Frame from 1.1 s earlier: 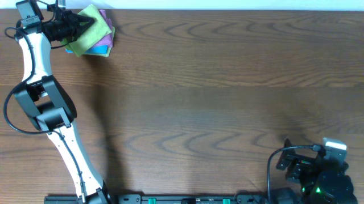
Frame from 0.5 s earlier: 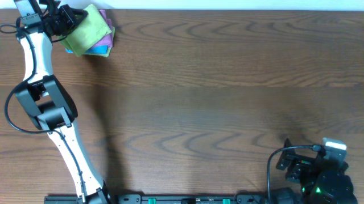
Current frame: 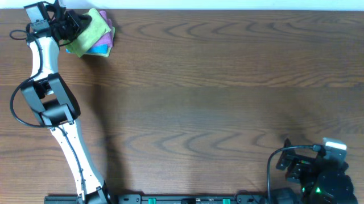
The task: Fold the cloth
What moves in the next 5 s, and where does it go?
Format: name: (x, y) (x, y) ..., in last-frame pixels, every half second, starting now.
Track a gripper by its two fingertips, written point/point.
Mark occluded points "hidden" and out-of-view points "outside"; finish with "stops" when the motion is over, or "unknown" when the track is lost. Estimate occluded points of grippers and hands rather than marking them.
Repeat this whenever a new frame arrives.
robot's left gripper: (91, 18)/(91, 18) (88, 8)/(89, 8) (91, 4)/(91, 4) (82, 13)/(83, 13) (82, 39)/(83, 39) (78, 87)/(103, 93) (65, 94)/(100, 99) (55, 89)/(92, 93) (70, 114)/(103, 112) (73, 124)/(104, 118) (76, 123)/(106, 118)

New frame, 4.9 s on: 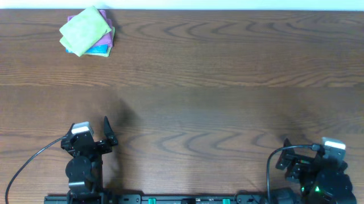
robot's right gripper: (287, 140)/(324, 148) (287, 140)/(324, 148) (287, 140)/(324, 148) (287, 140)/(324, 148) (284, 137)/(324, 141) (264, 128)/(298, 126) (259, 130)/(291, 128) stops

